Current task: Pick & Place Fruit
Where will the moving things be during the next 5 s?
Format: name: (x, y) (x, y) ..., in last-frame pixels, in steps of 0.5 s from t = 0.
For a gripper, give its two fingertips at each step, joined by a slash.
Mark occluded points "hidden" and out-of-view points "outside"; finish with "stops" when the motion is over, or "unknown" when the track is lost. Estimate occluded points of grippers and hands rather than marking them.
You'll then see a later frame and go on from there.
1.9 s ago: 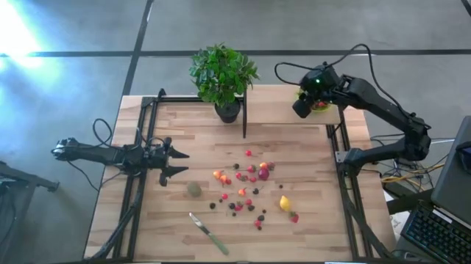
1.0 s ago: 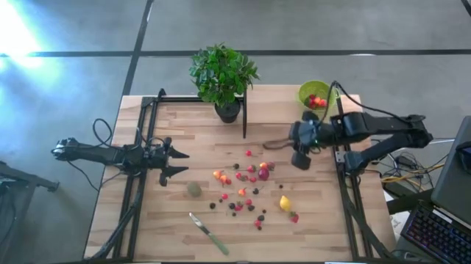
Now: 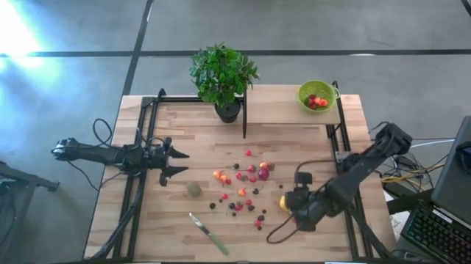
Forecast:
robot's right gripper: (291, 205)/(291, 200) (296, 219)/(296, 211) (294, 217)/(296, 207) (293, 217)/(295, 208) (294, 212)/(295, 206) (296, 211)/(296, 211) (296, 209)/(296, 209) (297, 208)/(297, 208) (307, 214)/(309, 207) (311, 220)/(314, 210) (309, 217)/(312, 209)

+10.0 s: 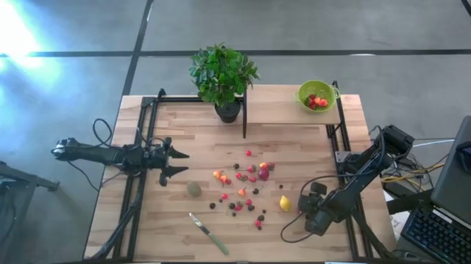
robot's right gripper: (305, 212)/(306, 205) (306, 210)/(306, 209) (311, 217)/(312, 214) (302, 218)/(300, 205) (303, 217)/(300, 203) (303, 216)/(301, 205) (304, 215)/(303, 209) (303, 207)/(302, 202) (296, 173)/(297, 167) (301, 116)/(305, 110) (304, 97)/(309, 92)

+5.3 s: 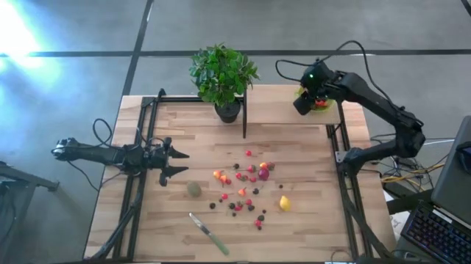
robot's right gripper: (304, 97)/(308, 92) (306, 99)/(310, 94) (305, 101)/(312, 95) (304, 97)/(311, 90) (297, 115)/(301, 109) (284, 152)/(285, 145) (278, 165)/(278, 156) (275, 164)/(274, 155) (271, 167)/(270, 157) (267, 165)/(266, 156) (270, 151)/(270, 141)

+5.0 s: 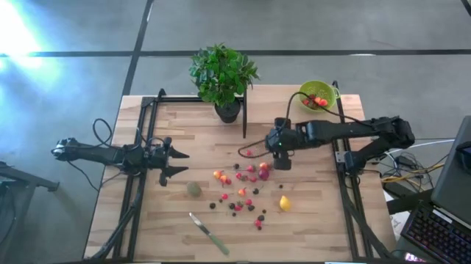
purple plum: (263, 174) (263, 174) (263, 174) (263, 174) (263, 174) (263, 175) (262, 175) (257, 176) stops
yellow-orange cherry: (263, 166) (263, 166) (263, 166) (263, 166) (263, 166) (263, 166) (260, 165) (252, 160) stops
robot's right gripper: (270, 151)/(270, 141) (273, 153)/(273, 141) (266, 154)/(266, 142) (270, 160)/(269, 149) (271, 165)/(271, 154) (273, 174)/(272, 162) (271, 177)/(270, 167) (271, 173)/(271, 171) (272, 173)/(272, 173) (272, 173)/(271, 167) (268, 172)/(267, 167)

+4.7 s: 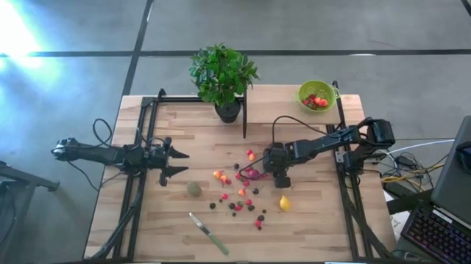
red strawberry: hidden hidden hidden hidden hidden hidden hidden hidden (291, 103) hidden (308, 92)
robot's right gripper: (271, 173)/(270, 167) (268, 171)/(267, 168) (266, 171)/(266, 168) (269, 173)/(268, 167) (270, 172)/(270, 170) (270, 171)/(270, 171) (273, 170)/(273, 170) (275, 142)/(275, 142) (296, 105)/(296, 105) (313, 95)/(313, 95) (312, 96)/(312, 96)

